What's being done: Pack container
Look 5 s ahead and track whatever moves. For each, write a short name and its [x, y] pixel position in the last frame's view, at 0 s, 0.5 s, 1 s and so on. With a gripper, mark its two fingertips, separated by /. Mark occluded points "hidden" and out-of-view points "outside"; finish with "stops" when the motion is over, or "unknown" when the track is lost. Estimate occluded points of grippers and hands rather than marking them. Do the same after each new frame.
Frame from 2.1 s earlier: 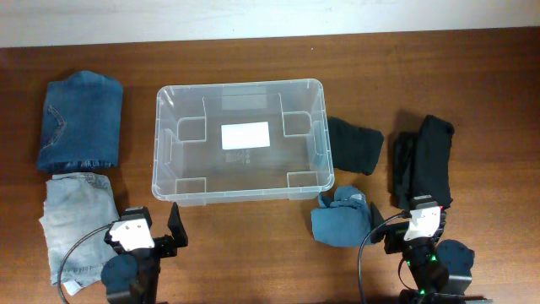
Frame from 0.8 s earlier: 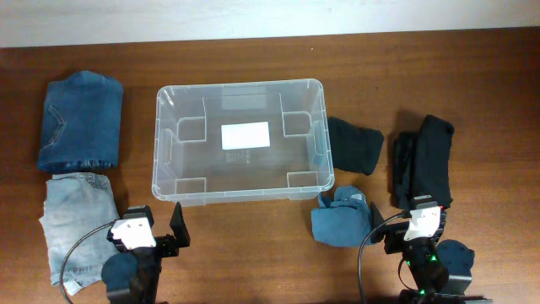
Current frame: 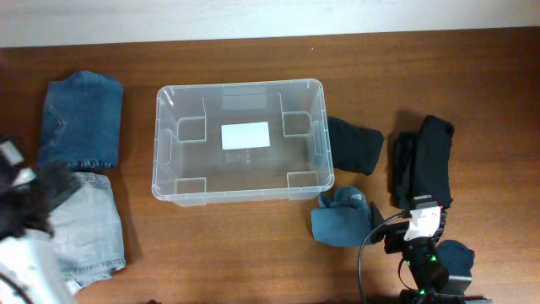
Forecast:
clear plastic bin: [242, 140] [242, 140] [242, 140] [242, 140] [242, 140] [242, 140] [242, 140] [244, 148] [245, 155] stops
light blue folded jeans: [83, 229] [83, 229] [83, 229] [91, 224] [93, 212] [85, 142] [180, 124] [217, 150] [212, 161] [210, 162] [208, 165]
robot's left gripper: [23, 208]/[66, 175] [23, 261]/[37, 222] [41, 250]/[55, 221] [70, 217]/[78, 205] [79, 211]/[80, 207] [47, 115]/[51, 112] [187, 83]/[192, 80] [201, 142]/[205, 138] [189, 140]/[202, 126] [205, 122]/[215, 121] [202, 153]/[209, 153]

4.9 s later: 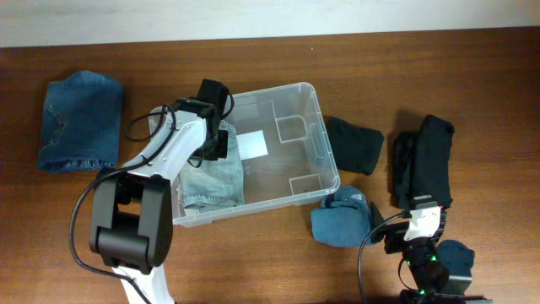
dark blue folded jeans: [81, 122] [81, 122] [81, 122] [81, 122] [81, 122] [85, 120] [88, 118] [97, 123] [88, 89] [208, 97] [265, 146]
robot's left gripper: [203, 153]/[209, 154] [164, 94]/[200, 91] [1, 157]/[34, 125] [31, 184]/[40, 155] [47, 169]/[53, 144] [55, 165]/[61, 143] [68, 154]/[68, 153] [78, 156]/[79, 152] [50, 101]/[54, 98] [177, 109]/[183, 110] [235, 136]/[240, 140]

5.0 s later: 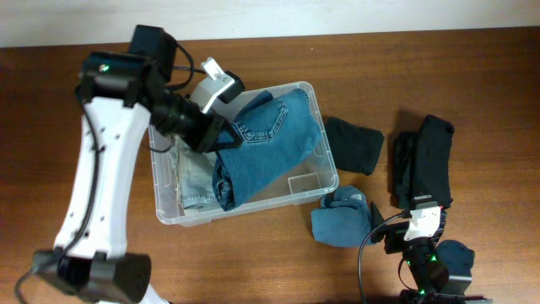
dark blue folded jeans: [265, 146] [267, 152] [263, 151] [257, 151] stops
robot's left gripper: [235, 136]/[240, 140] [244, 139]/[249, 142] [225, 132]/[234, 136] [217, 106]/[223, 109] [216, 148]/[216, 148] [210, 136]/[217, 138] [274, 119]/[281, 123] [285, 140]/[293, 146] [211, 42]/[246, 54] [62, 32]/[127, 29] [55, 33]/[121, 29]
robot's right gripper: [373, 204]/[415, 196] [373, 204]/[415, 196] [373, 204]/[415, 196] [373, 204]/[415, 196] [373, 204]/[415, 196] [373, 204]/[415, 196] [373, 204]/[415, 196] [373, 204]/[415, 196] [375, 202]/[418, 194] [372, 188]/[415, 177] [373, 137]/[410, 135]

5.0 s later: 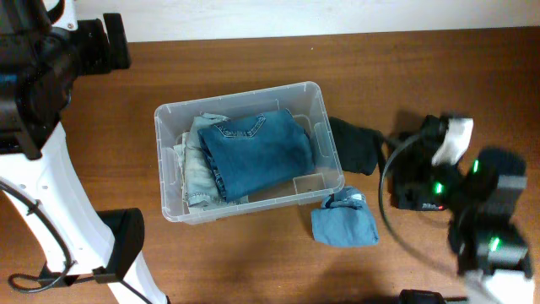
large black folded garment: [424, 165] [424, 165] [424, 165] [421, 165] [408, 164] [399, 163] [386, 147] [376, 118] [337, 101] [214, 129] [206, 118]
robot's right gripper: [373, 137]/[410, 135] [412, 96]/[444, 113] [446, 149]/[469, 171] [424, 154]/[445, 172] [415, 166]/[424, 175] [411, 165]/[417, 175] [390, 159]/[392, 162] [404, 136]/[404, 136] [335, 103]/[335, 103] [225, 133]/[225, 133] [210, 113]/[210, 113]

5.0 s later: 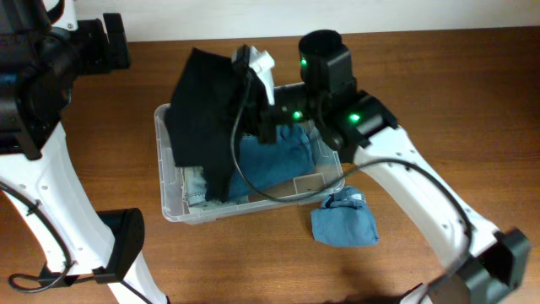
large black folded garment: [206, 118] [173, 108] [234, 148] [251, 155] [254, 156] [257, 157] [258, 157] [258, 157] [258, 157] [258, 157] [260, 161]
small black folded garment: [349, 139] hidden [349, 139] [349, 139] [349, 139] [349, 139] [349, 139] [348, 139] [360, 104] [262, 90] [262, 131]
robot's right gripper: [210, 113]/[210, 113] [183, 113]/[183, 112] [250, 128]/[250, 128] [290, 130]/[297, 126] [299, 131]/[310, 126] [372, 95]/[403, 109] [350, 127]/[364, 138] [351, 140]/[358, 144] [367, 94]/[367, 94] [274, 93]/[275, 93] [275, 136]/[278, 135]

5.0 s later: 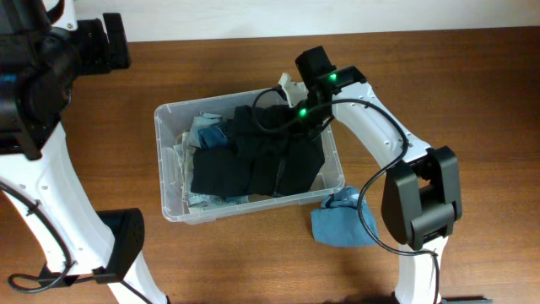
clear plastic bin: [248, 152] [248, 152] [248, 152] [248, 152] [248, 152] [248, 152] [248, 152] [248, 152] [248, 152] [258, 144] [282, 133]
large black folded garment: [260, 161] [260, 161] [260, 161] [260, 161] [260, 161] [260, 161] [260, 163] [260, 163] [260, 163] [272, 156] [298, 146]
small black folded garment: [262, 131] [262, 131] [262, 131] [262, 131] [262, 131] [262, 131] [262, 131] [262, 131] [262, 131] [276, 124] [303, 116]
small blue folded garment: [344, 219] [344, 219] [352, 198] [361, 176] [369, 155] [279, 66] [210, 148] [200, 158] [195, 172] [208, 159] [230, 144]
robot's right gripper: [275, 136]/[278, 135] [333, 96]/[370, 97] [370, 179]/[403, 192] [341, 221]/[364, 230] [362, 166]/[363, 167] [273, 85]/[274, 84] [203, 176]/[204, 176] [210, 161]/[232, 155] [191, 163]/[192, 163] [202, 157]/[202, 157] [216, 148]/[234, 141]

